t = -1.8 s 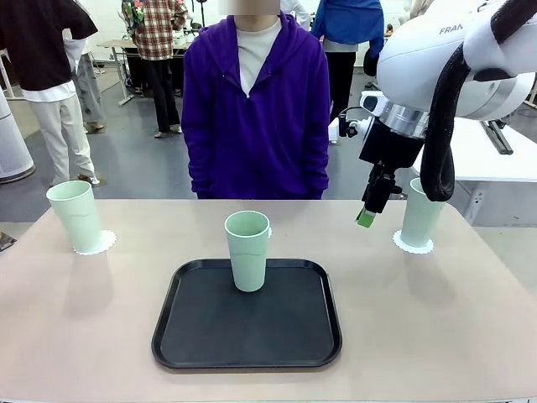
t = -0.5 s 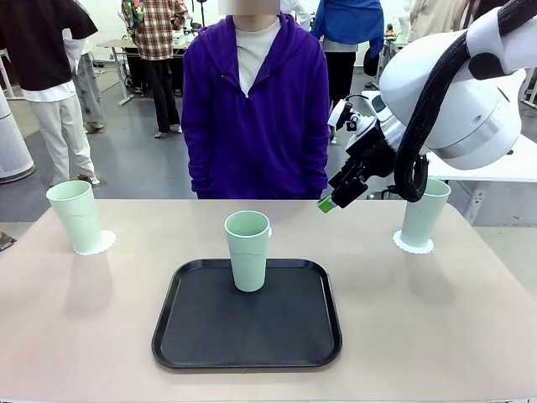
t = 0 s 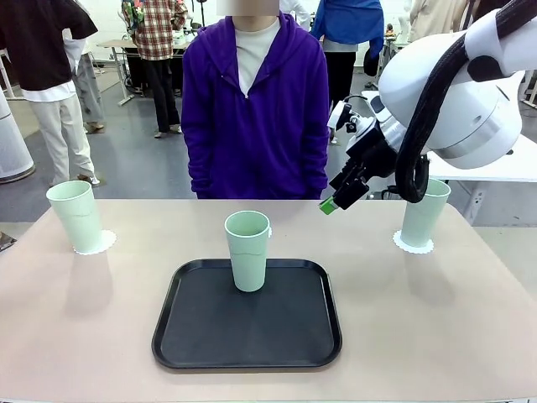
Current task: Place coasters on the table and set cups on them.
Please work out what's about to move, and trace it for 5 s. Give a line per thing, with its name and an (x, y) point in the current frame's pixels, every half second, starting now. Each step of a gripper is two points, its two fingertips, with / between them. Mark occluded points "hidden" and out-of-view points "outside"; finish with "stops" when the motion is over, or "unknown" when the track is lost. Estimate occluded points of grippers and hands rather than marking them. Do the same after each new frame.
robot's right gripper: (333, 187)/(323, 209) (333, 187)/(324, 210) (310, 204)/(305, 229) (305, 215)/(307, 244) (308, 219)/(310, 248) (303, 226)/(306, 252) (288, 245)/(291, 270) (280, 245)/(282, 269) (279, 246)/(282, 270) (275, 245)/(278, 269) (271, 245)/(273, 269)

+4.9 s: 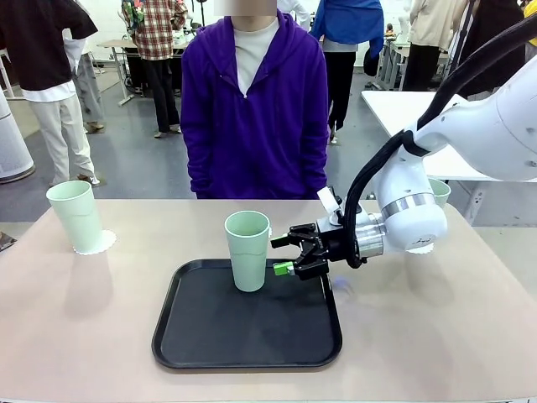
light green cup: (248, 249) (248, 249) (246, 249) (241, 246) (243, 248) (242, 251) (241, 245) (247, 225) (254, 201) (261, 176) (263, 165)
robot's right gripper: (272, 245)/(274, 269) (265, 248)/(267, 271) (256, 248)/(258, 272) (247, 247)/(250, 271) (245, 250)/(249, 273) (236, 248)/(243, 271) (232, 250)/(239, 270) (241, 233)/(243, 250) (249, 184)/(247, 200) (253, 181)/(250, 196) (262, 166)/(259, 177)

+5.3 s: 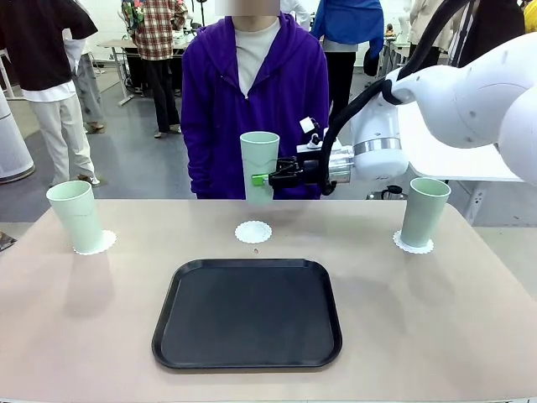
light green cup: (259, 167) (259, 168) (257, 177) (255, 186) (254, 195) (253, 201) (253, 203) stops
robot's right gripper: (255, 170)/(252, 180) (255, 170)/(252, 180) (250, 179)/(252, 191) (250, 186)/(252, 200) (246, 198)/(250, 212) (246, 200)/(250, 214) (246, 204)/(250, 216) (246, 204)/(251, 217) (247, 205)/(253, 219) (250, 205)/(256, 219) (254, 211)/(260, 224)

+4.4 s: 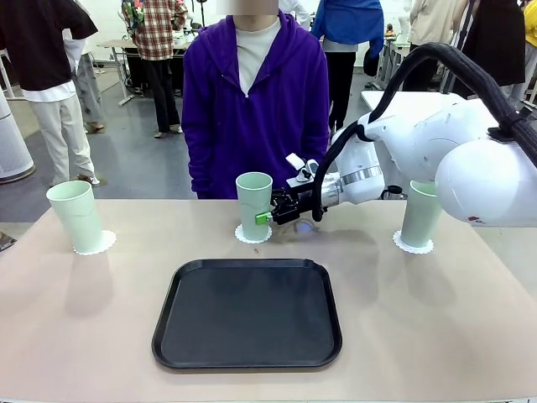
robot's right gripper: (250, 205)/(256, 219) (253, 209)/(259, 222) (261, 213)/(267, 226) (294, 204)/(295, 218) (334, 191)/(317, 198) (343, 182)/(316, 189) (345, 178)/(317, 185) (345, 178)/(317, 185) (345, 178)/(317, 185) (379, 195)/(357, 182) (431, 203)/(429, 178)

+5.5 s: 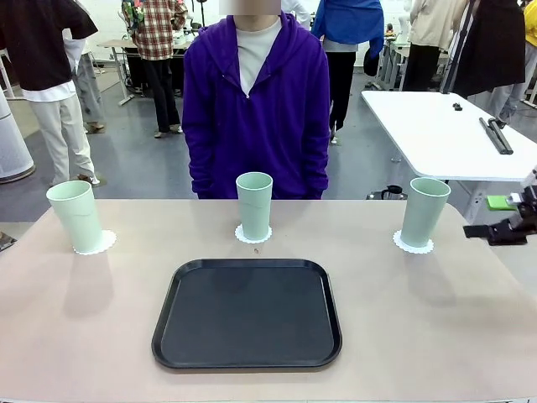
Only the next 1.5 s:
robot's right gripper: (464, 228)/(484, 201) (485, 247)/(498, 212) (490, 252)/(497, 215) (490, 252)/(497, 215)

